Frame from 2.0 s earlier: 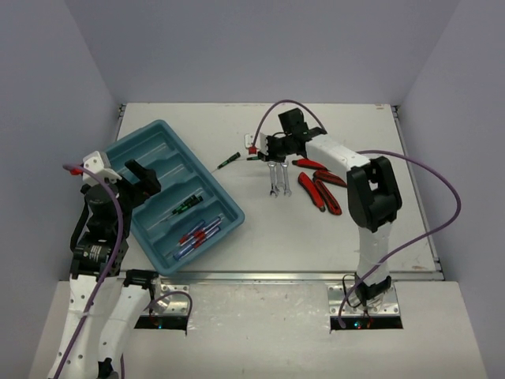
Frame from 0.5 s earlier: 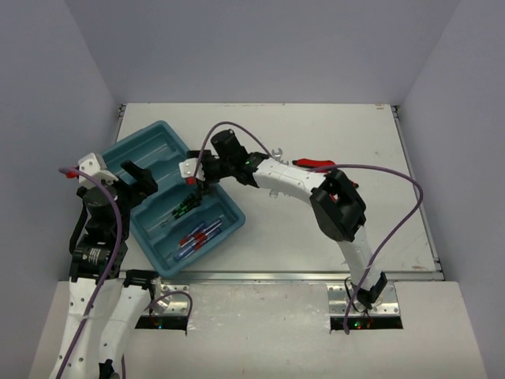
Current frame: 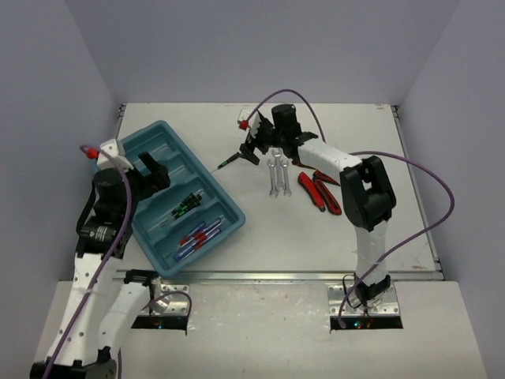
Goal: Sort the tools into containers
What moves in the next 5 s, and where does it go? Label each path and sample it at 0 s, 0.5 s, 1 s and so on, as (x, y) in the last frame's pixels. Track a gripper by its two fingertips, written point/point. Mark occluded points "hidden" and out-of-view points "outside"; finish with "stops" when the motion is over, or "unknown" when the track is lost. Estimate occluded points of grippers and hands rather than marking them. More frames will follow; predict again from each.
green and black screwdriver: (226, 162) (226, 162) (226, 162) (229, 166) (233, 155) (221, 148) (180, 205) (177, 211) stops
robot's left gripper: (137, 178)/(166, 169) (207, 133)/(233, 140) (225, 153)/(239, 161) (236, 158)/(237, 159) (253, 142)/(255, 143) (228, 121)/(230, 122) (192, 183)/(194, 185) (183, 179)/(201, 198) (166, 155)/(196, 160) (154, 180)/(185, 179) (160, 184)/(189, 184)
robot's right gripper: (239, 155)/(248, 132) (297, 161)/(324, 154) (302, 191)/(328, 186) (301, 193)/(327, 188) (301, 192)/(326, 186) (301, 192)/(326, 186) (302, 193)/(327, 186) (302, 193)/(327, 185) (300, 196)/(325, 189) (309, 202)/(320, 198) (310, 199)/(316, 197)

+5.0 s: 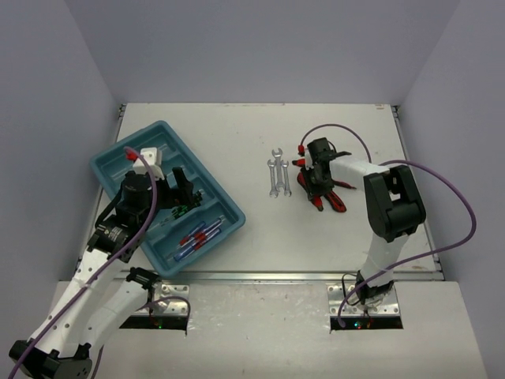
red utility knife: (310, 192) (276, 177) (255, 178) (242, 163) (168, 133) hidden hidden (165, 180) stops
red and black utility knife: (331, 195) (331, 195) hidden hidden hidden hidden hidden hidden (331, 195) (330, 195) (306, 197)
robot's left gripper: (160, 184)/(189, 184) (201, 174)/(223, 172) (238, 167)/(251, 165) (245, 154)/(248, 153) (156, 119)/(159, 117) (155, 156)/(158, 157) (160, 161)/(169, 167) (140, 133)/(171, 139) (148, 181)/(178, 178) (159, 185)/(187, 184) (164, 185)/(192, 184)
robot's right gripper: (310, 199)/(316, 197) (279, 187)/(286, 184) (255, 189)/(261, 186) (248, 191)/(269, 180) (300, 188)/(327, 184) (298, 190)/(325, 186) (299, 190)/(326, 185) (301, 194)/(328, 188) (315, 178)/(332, 174) (321, 199)/(336, 194) (313, 204)/(319, 202)

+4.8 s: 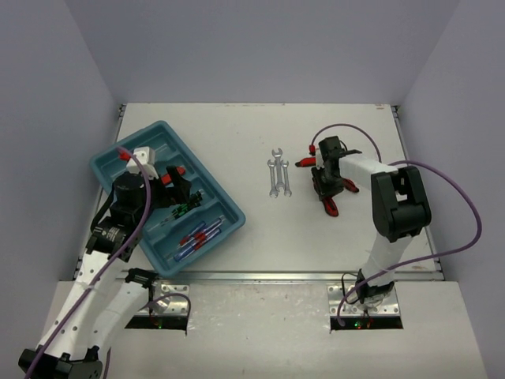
red and black utility knife: (326, 197) (268, 197) (243, 195) (238, 192) hidden hidden hidden (152, 193) (152, 193) hidden hidden
red and black utility knife: (341, 178) (340, 178) (340, 178) (340, 178) (340, 178) (340, 178) (340, 178) hidden (340, 178) (335, 183) (309, 193)
robot's left gripper: (159, 184)/(188, 183) (203, 180)/(222, 178) (229, 178)/(240, 176) (224, 170)/(226, 169) (143, 144)/(145, 141) (137, 164)/(138, 162) (140, 194)/(146, 168) (129, 172)/(135, 144) (149, 170)/(171, 154) (158, 187)/(184, 181) (164, 186)/(189, 182)
robot's right gripper: (321, 199)/(327, 197) (266, 199)/(272, 195) (232, 199)/(238, 195) (225, 198)/(248, 183) (281, 186)/(308, 178) (283, 193)/(308, 184) (280, 197)/(305, 188) (295, 195)/(321, 190) (325, 178)/(350, 176) (330, 184)/(341, 183) (320, 207)/(325, 205)

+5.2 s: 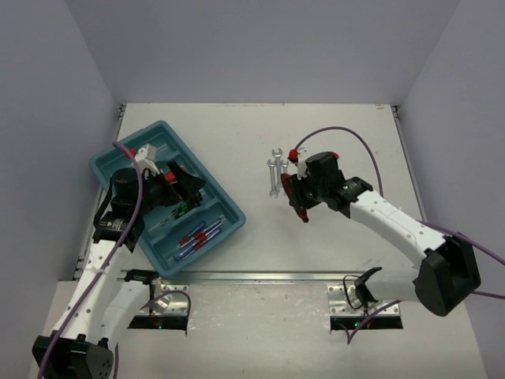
red and black utility knife: (294, 197) (262, 199) (253, 200) (171, 170) (160, 183) stops
red utility knife: (317, 159) (317, 159) (317, 159) (317, 159) (317, 159) (317, 159) (317, 159) (318, 160) (323, 166) (317, 173) (265, 179)
robot's left gripper: (184, 187)/(204, 183) (235, 187)/(249, 186) (250, 183)/(253, 183) (153, 168)/(154, 164) (146, 185)/(145, 181) (141, 192)/(136, 165) (142, 160)/(162, 140) (156, 189)/(182, 183) (157, 186)/(184, 182) (189, 184)/(209, 180) (238, 183)/(253, 180)
robot's right gripper: (293, 202)/(298, 200) (254, 206)/(258, 203) (245, 209)/(260, 200) (291, 193)/(317, 190) (288, 202)/(313, 198) (286, 206)/(311, 201) (288, 170)/(313, 180) (305, 148)/(321, 166) (319, 171)/(320, 173) (309, 177)/(314, 180) (262, 190)/(268, 190)

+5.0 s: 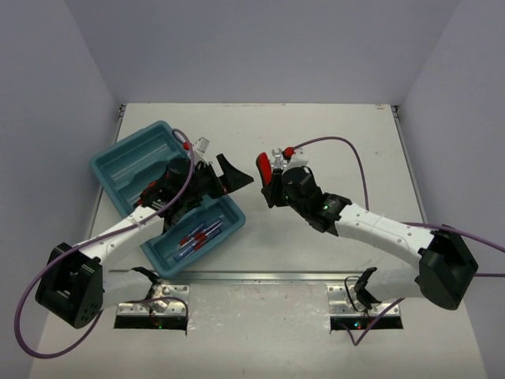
red utility knife: (266, 179) (249, 181) (183, 152) hidden hidden (147, 185) stops
robot's left gripper: (237, 183)/(252, 180) (250, 176)/(252, 176) (168, 152)/(170, 149) (151, 181)/(150, 178) (150, 185)/(140, 165) (150, 169)/(145, 143) (146, 164)/(168, 151) (149, 186)/(175, 179) (152, 185)/(178, 180) stops
robot's right gripper: (265, 190)/(271, 190) (247, 194)/(253, 192) (281, 190)/(307, 192) (291, 195)/(317, 199) (289, 198)/(314, 201) (289, 200)/(314, 202) (291, 186)/(309, 187) (285, 180)/(293, 179) (288, 181)/(291, 181) (288, 175)/(291, 175) (288, 172)/(289, 172)

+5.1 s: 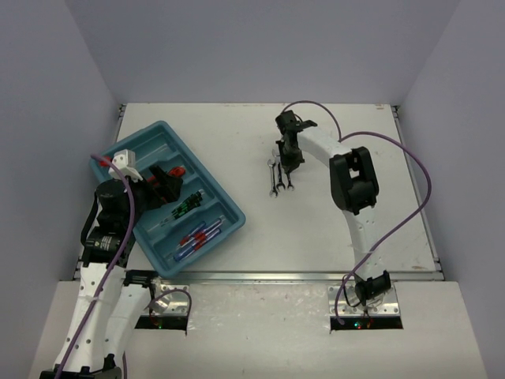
small silver wrench: (287, 173) (288, 178) (286, 183) (258, 187) (244, 189) (201, 165) (142, 154) (133, 164) (133, 164) hidden hidden
robot's left gripper: (155, 186)/(181, 181) (175, 186)/(197, 182) (218, 179)/(235, 176) (235, 173)/(248, 170) (249, 174)/(249, 174) (175, 137)/(175, 136) (119, 158)/(119, 158) (121, 167)/(116, 142) (116, 139)/(113, 112) (139, 156)/(153, 140) (149, 173)/(168, 161)
robot's right gripper: (289, 172)/(289, 172) (302, 186)/(302, 186) (284, 181)/(284, 181) (254, 184)/(254, 184) (244, 189)/(244, 189) (269, 185)/(295, 177) (282, 196)/(307, 189) (277, 197)/(301, 191) (275, 174)/(294, 173) (277, 175)/(287, 174) (280, 168)/(287, 168)

